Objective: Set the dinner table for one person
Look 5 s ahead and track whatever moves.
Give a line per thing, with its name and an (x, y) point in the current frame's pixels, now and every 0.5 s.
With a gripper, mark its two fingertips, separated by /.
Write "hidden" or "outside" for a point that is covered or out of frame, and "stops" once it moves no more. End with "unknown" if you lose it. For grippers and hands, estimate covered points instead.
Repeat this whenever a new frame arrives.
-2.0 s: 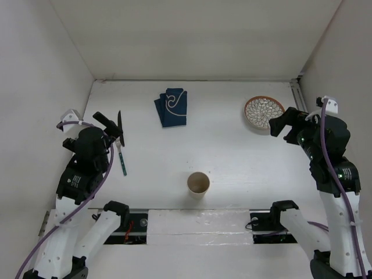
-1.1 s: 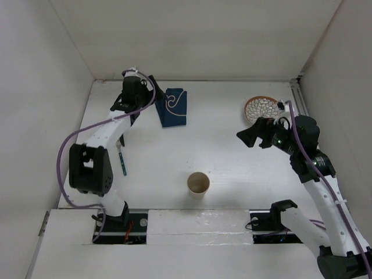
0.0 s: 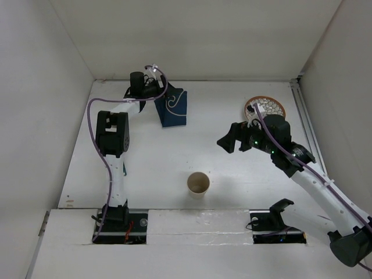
blue cloth placemat: (173, 108) (174, 105) (200, 128) (206, 129) (208, 130) (207, 123) (203, 120) (202, 120) (201, 120) (198, 121) (196, 123)
robot's left gripper: (172, 94)/(179, 92) (183, 94)/(184, 94) (204, 124)/(218, 129) (180, 120)/(201, 119) (174, 128)/(192, 123) (174, 119)/(190, 113) (162, 109)/(178, 101) (144, 85)/(164, 73) (145, 98)/(164, 87) (145, 102)/(164, 91) (139, 107)/(159, 95)
robot's right gripper: (217, 141)/(232, 136) (219, 140)/(234, 135) (222, 141)/(238, 136) (218, 130)/(236, 128) (212, 129)/(229, 129) (208, 136)/(224, 134) (202, 137)/(216, 136) (208, 137)/(213, 138) (210, 139)/(210, 139) (201, 137)/(201, 137) (169, 127)/(169, 127)

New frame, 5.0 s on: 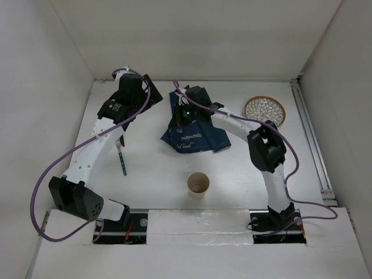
blue cloth placemat: (196, 123) (186, 123) (186, 123) (186, 123) (185, 123) (185, 123) (187, 123) (194, 123) (193, 121) (190, 119) (191, 119)
robot's left gripper: (139, 107)/(159, 95) (134, 122)/(152, 109) (161, 132)/(178, 123) (165, 137)/(181, 127) (163, 137)/(178, 126) (163, 137)/(177, 125) (161, 137)/(175, 124) (161, 137)/(175, 124) (159, 136)/(172, 123) (155, 130)/(168, 118) (155, 130)/(169, 118)
robot's right gripper: (169, 127)/(169, 127) (149, 148)/(160, 143) (196, 123)/(213, 122) (199, 132)/(215, 130) (189, 122)/(192, 122) (188, 120)/(190, 120) (203, 119)/(205, 119) (235, 111)/(238, 111) (211, 107)/(228, 106) (214, 118)/(231, 118) (217, 116)/(234, 116)

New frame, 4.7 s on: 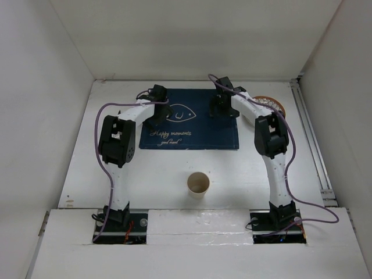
flower-patterned plate: (264, 113) (264, 113) (264, 113) (264, 113) (264, 113) (264, 113) (264, 113) (264, 113) (263, 109) (233, 103) (196, 103)
robot's left gripper: (155, 130)/(168, 118) (155, 130)/(169, 118) (158, 131)/(171, 119) (156, 130)/(170, 118) (156, 129)/(170, 118) (150, 114)/(165, 101) (123, 121)/(144, 109) (125, 129)/(146, 120) (126, 128)/(147, 120) (122, 128)/(143, 119) (123, 129)/(143, 119)
robot's right gripper: (215, 118)/(232, 117) (217, 116)/(234, 115) (219, 113)/(236, 113) (219, 114)/(236, 114) (220, 116)/(237, 116) (222, 93)/(240, 94) (278, 102)/(291, 115) (269, 116)/(279, 129) (275, 119)/(275, 119) (256, 107)/(256, 108) (209, 109)/(210, 110)

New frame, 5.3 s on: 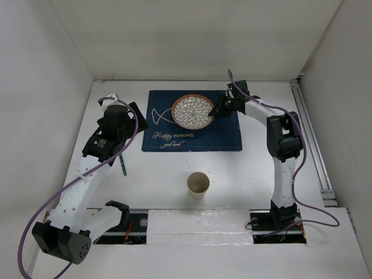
beige cup: (198, 185) (198, 185) (198, 185) (198, 185) (198, 185) (197, 184) (195, 160) (199, 110) (228, 92) (225, 90) (226, 89)
robot's left gripper: (123, 129)/(144, 120) (123, 129)/(144, 120) (123, 129)/(144, 120) (122, 133)/(142, 122) (121, 136)/(141, 125) stops
robot's right gripper: (209, 115)/(209, 115) (208, 118)/(208, 119) (202, 109)/(213, 116) (205, 115)/(223, 112) (201, 165)/(212, 157) (198, 175)/(208, 168) (202, 165)/(202, 165) (209, 96)/(209, 96) (241, 87)/(241, 87) (236, 87)/(236, 87) (234, 85)/(236, 85)

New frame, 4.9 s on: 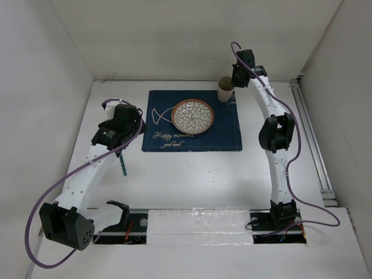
black knife: hidden hidden (121, 128) (121, 128) (120, 129) (120, 130) (120, 130) (122, 128) (124, 126) (137, 122) (181, 115)
robot's left gripper: (119, 137)/(140, 126) (119, 137)/(139, 126) (109, 137)/(127, 124) (116, 133)/(132, 122) (125, 137)/(140, 126) (120, 131)/(136, 120) (111, 133)/(127, 126) (121, 134)/(127, 131) (125, 130)/(126, 130) (135, 124)/(136, 124) (180, 115)/(181, 115)
robot's right gripper: (235, 85)/(236, 85) (225, 79)/(242, 82) (229, 64)/(251, 65) (188, 128)/(206, 122) (186, 134)/(203, 127) (184, 136)/(200, 129) (182, 138)/(198, 131) (182, 138)/(198, 131) (182, 138)/(198, 130) (189, 131)/(206, 124) (212, 117)/(231, 113)

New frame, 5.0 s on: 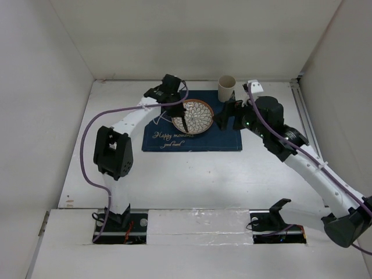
black knife: (182, 115) (221, 119) (229, 125) stops
robot's left gripper: (183, 115)/(184, 114) (221, 119)/(222, 118) (230, 127)/(231, 127) (232, 128)/(233, 128) (230, 130)/(231, 130) (229, 129)/(230, 128) (228, 128)/(232, 127) (205, 105)/(225, 98) (110, 165)/(122, 147) (117, 167)/(128, 152) (120, 163)/(121, 161)
robot's right gripper: (214, 116)/(232, 112) (225, 118)/(244, 115) (225, 121)/(244, 118) (225, 121)/(244, 118) (225, 122)/(244, 118) (224, 123)/(243, 120) (223, 123)/(242, 120) (230, 121)/(249, 116) (213, 132)/(229, 126) (198, 135)/(212, 128) (196, 135)/(209, 128)

